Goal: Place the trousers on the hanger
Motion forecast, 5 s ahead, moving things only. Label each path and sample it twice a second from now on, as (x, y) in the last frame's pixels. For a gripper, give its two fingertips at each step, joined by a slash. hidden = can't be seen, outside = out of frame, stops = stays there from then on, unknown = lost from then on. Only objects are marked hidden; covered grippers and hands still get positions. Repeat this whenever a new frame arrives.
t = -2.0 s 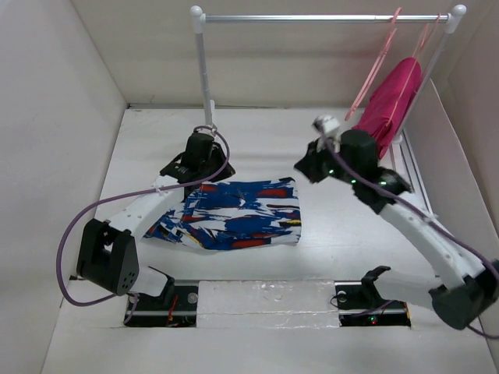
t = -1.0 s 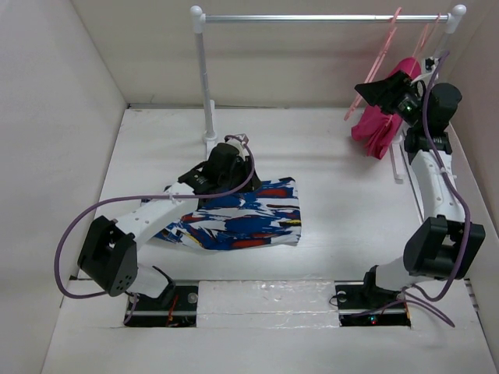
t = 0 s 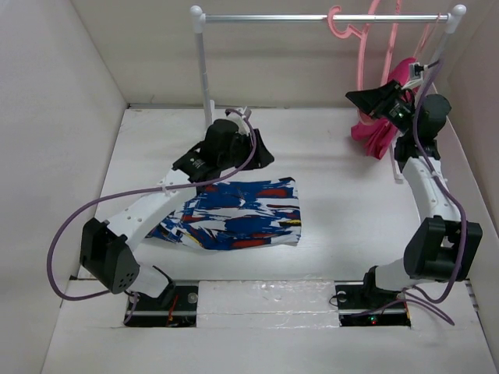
blue patterned trousers: (230, 214) (230, 214) (230, 214) (230, 214) (230, 214) (230, 214) (230, 214) (264, 202) stops
pink plastic hanger: (373, 51) (351, 82) (330, 115) (314, 145) (300, 192) (302, 209) (299, 207) (277, 197) (266, 197) stops
robot's left gripper: (262, 159)/(273, 158) (275, 147)/(289, 146) (297, 140)/(310, 139) (304, 151)/(308, 150) (289, 192)/(291, 191) (297, 212)/(299, 211) (288, 211)/(290, 210) (278, 205)/(280, 205) (256, 204)/(259, 203) stops
robot's right gripper: (348, 92)/(349, 93) (334, 115)/(334, 115) (311, 159)/(311, 159) (297, 183)/(298, 183) (305, 205)/(313, 205) (308, 212)/(312, 212) (290, 217)/(298, 216) (309, 199)/(309, 199) (333, 200)/(333, 200) (330, 200)/(330, 200) (329, 201)/(329, 201)

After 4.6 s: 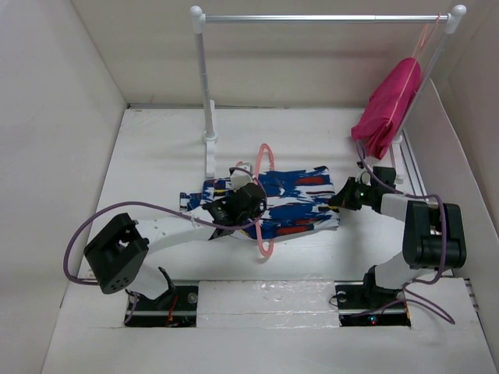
blue patterned trousers: (268, 203) (267, 202) (267, 202) (261, 200) (268, 178) (279, 169) (283, 150) (289, 144) (306, 128) (326, 116) (336, 111)
pink plastic hanger: (264, 199) (263, 198) (263, 196) (260, 187) (273, 148) (274, 139) (278, 125) (286, 114) (312, 87) (336, 68) (350, 63)
robot's left gripper: (255, 203)/(258, 202) (254, 203)/(257, 203) (253, 198)/(255, 198) (258, 189)/(260, 189) (270, 146)/(273, 146) (270, 142)/(273, 141) (272, 135)/(275, 135) (278, 104)/(291, 103) (272, 96)/(291, 96) (259, 137)/(276, 137) (257, 144)/(273, 144)
robot's right gripper: (330, 201)/(330, 201) (328, 200)/(330, 201) (327, 203)/(330, 204) (312, 175)/(322, 174) (269, 179)/(276, 177) (260, 168)/(267, 166) (249, 173)/(250, 174) (250, 156)/(250, 156) (277, 120)/(277, 121) (305, 80)/(305, 82) (320, 71)/(319, 73)

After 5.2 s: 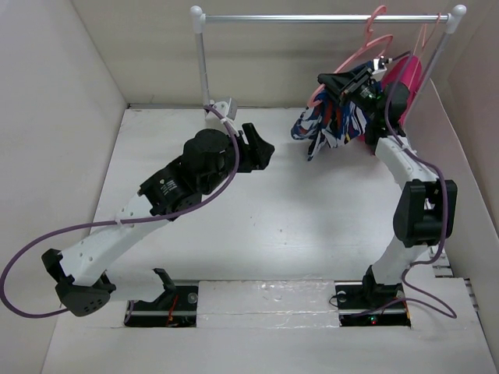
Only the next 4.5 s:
blue patterned trousers: (338, 111) (338, 112) (344, 107) (344, 106) (344, 106) (342, 105) (340, 104) (342, 104) stops
robot's left gripper: (255, 147)/(273, 146) (249, 150)/(268, 149) (246, 150)/(265, 149) (253, 153)/(264, 153) (252, 160)/(264, 160) (249, 165)/(261, 166) (243, 165)/(259, 165) (235, 155)/(261, 154) (227, 159)/(250, 155) (230, 174)/(251, 171)
robot's right gripper: (320, 75)/(320, 77) (320, 74)/(318, 82) (344, 91)/(349, 98) (382, 99)/(382, 99) (370, 118)/(370, 118) (368, 120)/(368, 120) (352, 114)/(356, 115) (360, 98)/(373, 103) (331, 148)/(356, 147) (325, 193)/(348, 189)

